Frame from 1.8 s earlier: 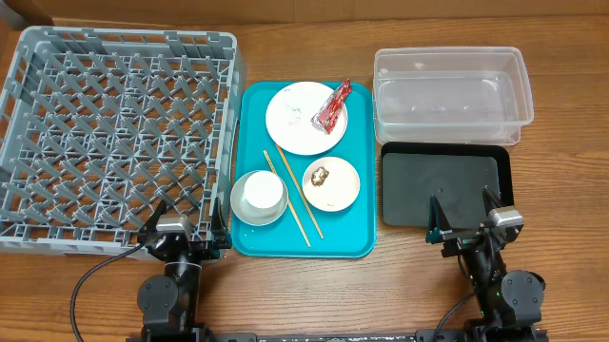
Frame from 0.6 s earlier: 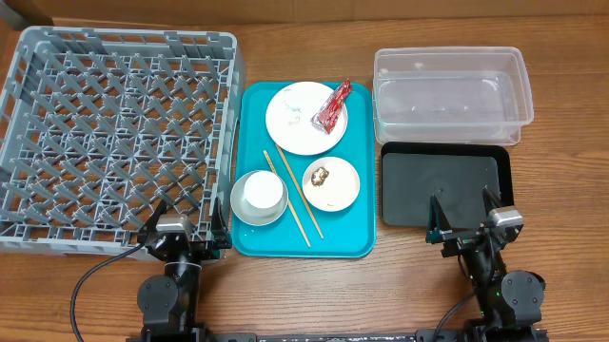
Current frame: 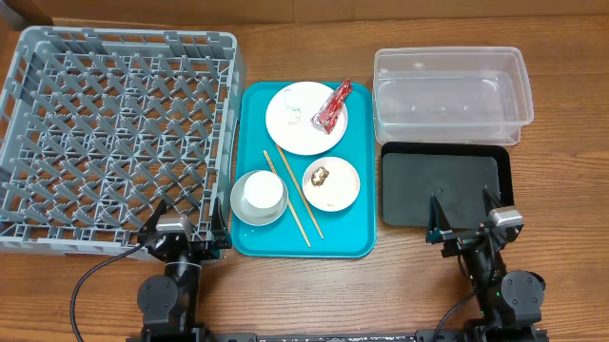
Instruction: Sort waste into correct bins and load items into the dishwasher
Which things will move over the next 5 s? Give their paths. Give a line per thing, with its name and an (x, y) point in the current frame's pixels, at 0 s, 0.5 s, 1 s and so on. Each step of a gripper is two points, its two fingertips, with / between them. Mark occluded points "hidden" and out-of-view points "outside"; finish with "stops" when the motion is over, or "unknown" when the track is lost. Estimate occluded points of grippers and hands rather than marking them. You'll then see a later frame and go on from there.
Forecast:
crumpled white napkin: (293, 105) (293, 105) (293, 105) (293, 105) (293, 105) (293, 105) (293, 105) hidden hidden (306, 77) (371, 48)
robot's right gripper: (433, 197)/(483, 189) (433, 196)/(482, 189) (432, 200)/(476, 199) (436, 172)/(481, 177) (415, 137)/(458, 145) (352, 101)/(397, 95) (286, 97)/(325, 79) (272, 118)/(303, 102) (284, 118)/(296, 112) (306, 107)/(306, 107) (392, 78)/(396, 78)

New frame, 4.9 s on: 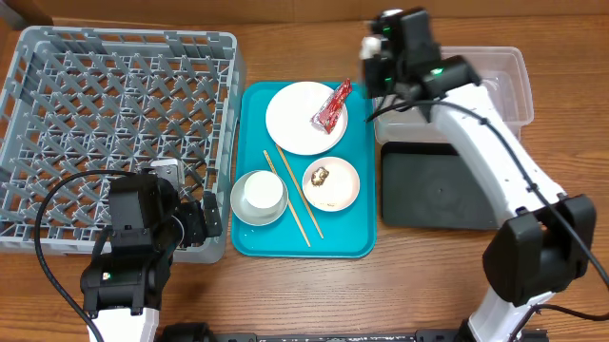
crumpled white napkin: (371, 48) hidden hidden (424, 90) (424, 90) (424, 90) hidden hidden (424, 90) stops
red wrapper: (331, 107) (331, 107) (331, 107) (331, 107) hidden hidden hidden (422, 95) stops
robot's right gripper: (378, 72)/(378, 72) (382, 81)/(416, 80) (312, 95)/(347, 92) (315, 115)/(346, 119) (318, 118)/(338, 122) (331, 124)/(332, 124) (418, 76)/(418, 76) (414, 84)/(445, 97) (385, 128)/(422, 135) (311, 187)/(338, 180) (301, 213)/(320, 201)

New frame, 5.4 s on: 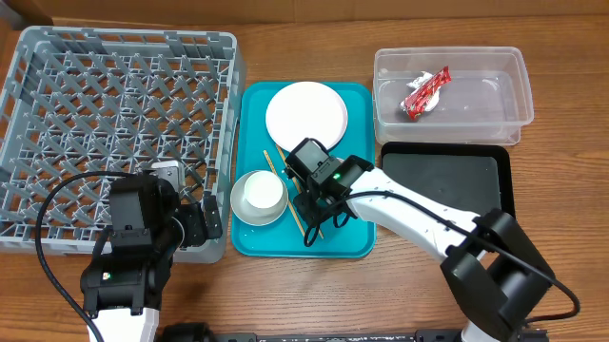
pale pink bowl: hidden hidden (346, 178) (401, 158) (419, 169) (435, 169) (443, 162) (443, 159) (443, 153) (425, 148) (384, 147)
white rice: hidden hidden hidden (403, 162) (426, 179) (442, 198) (450, 198) stops
brown food scrap: hidden hidden hidden hidden (423, 166) hidden (471, 188) (471, 188) (471, 188) (471, 188) hidden
robot's right gripper: (305, 213)/(320, 204) (314, 211)/(316, 210) (323, 188)/(323, 188) (379, 145)/(379, 145) (407, 151)/(407, 151) (445, 149)/(445, 149) (455, 142)/(455, 142) (454, 144)/(454, 144) (454, 134)/(454, 134) (446, 135)/(446, 135) (393, 148)/(393, 149)

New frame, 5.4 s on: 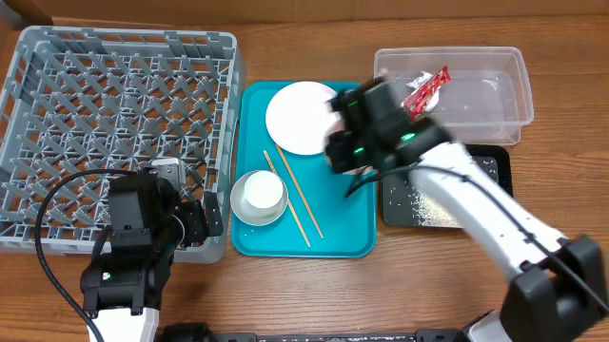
pale pink bowl: (351, 145) (332, 170) stops
white cup: (263, 190) (263, 190) (263, 190) (266, 192) (271, 194) (301, 121) (289, 130) (281, 136) (274, 141) (256, 137) (202, 143)
robot's left gripper: (165, 206)/(216, 200) (165, 206)/(216, 200) (165, 206)/(216, 200) (165, 206)/(216, 200) (165, 206)/(216, 200) (179, 191)/(228, 189) (238, 142)/(272, 162) (261, 126)/(281, 167) (271, 136)/(282, 167) (256, 132)/(269, 157) (185, 156)/(211, 154)
robot's right gripper: (326, 153)/(326, 153) (309, 178)/(313, 176) (291, 167)/(304, 161) (279, 187)/(291, 182) (287, 191)/(288, 191) (320, 122)/(320, 122) (315, 133)/(315, 133) (297, 147)/(297, 147) (295, 148)/(295, 148) (315, 135)/(326, 138) (442, 122)/(458, 127)

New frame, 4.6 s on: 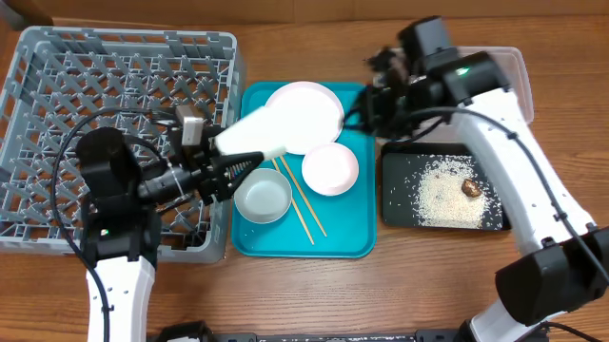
white cup: (252, 136) (187, 151) (152, 181) (166, 194) (168, 193) (168, 193) (168, 193) hidden (168, 193) stops
grey bowl: (263, 196) (263, 196) (263, 196) (263, 196) (263, 196) (263, 196) (259, 195) (239, 162) (205, 116) (182, 94) (167, 87)
robot's left gripper: (245, 134)/(260, 154) (158, 167)/(188, 160) (137, 196)/(166, 184) (141, 204)/(180, 188) (172, 155)/(221, 147) (258, 172)/(297, 181) (281, 206)/(287, 208) (284, 177)/(284, 177) (224, 113)/(224, 113) (202, 95)/(202, 95) (183, 83)/(183, 83)
robot's right gripper: (342, 126)/(356, 130) (464, 123)/(479, 128) (477, 126)/(492, 132) (476, 126)/(491, 132) (465, 125)/(499, 138) stops

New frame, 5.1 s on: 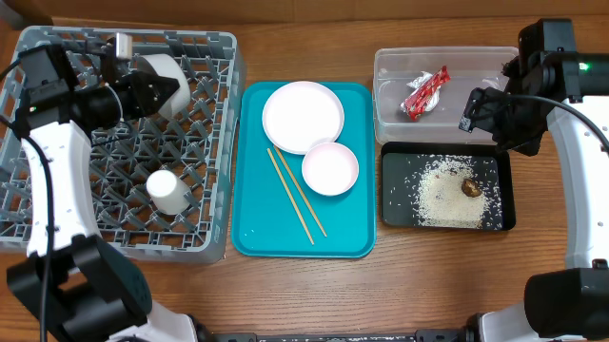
grey bowl: (165, 85) (153, 98) (143, 110) (140, 121) (137, 128) hidden (136, 130) stops
robot's left gripper: (177, 83)/(177, 83) (157, 95)/(157, 94) (146, 115)/(148, 111) (139, 142)/(149, 122) (129, 126)/(158, 110) (204, 118)/(245, 121) (247, 123)/(290, 138) (258, 116)/(300, 133) (307, 119)/(345, 146) (338, 166)/(360, 186) (341, 186)/(349, 194)
robot's right gripper: (461, 127)/(501, 142) (461, 127)/(501, 142) (461, 129)/(501, 144) (461, 129)/(501, 144) (461, 130)/(501, 145) (461, 131)/(501, 146) (466, 131)/(515, 152) (494, 130)/(541, 159) stops

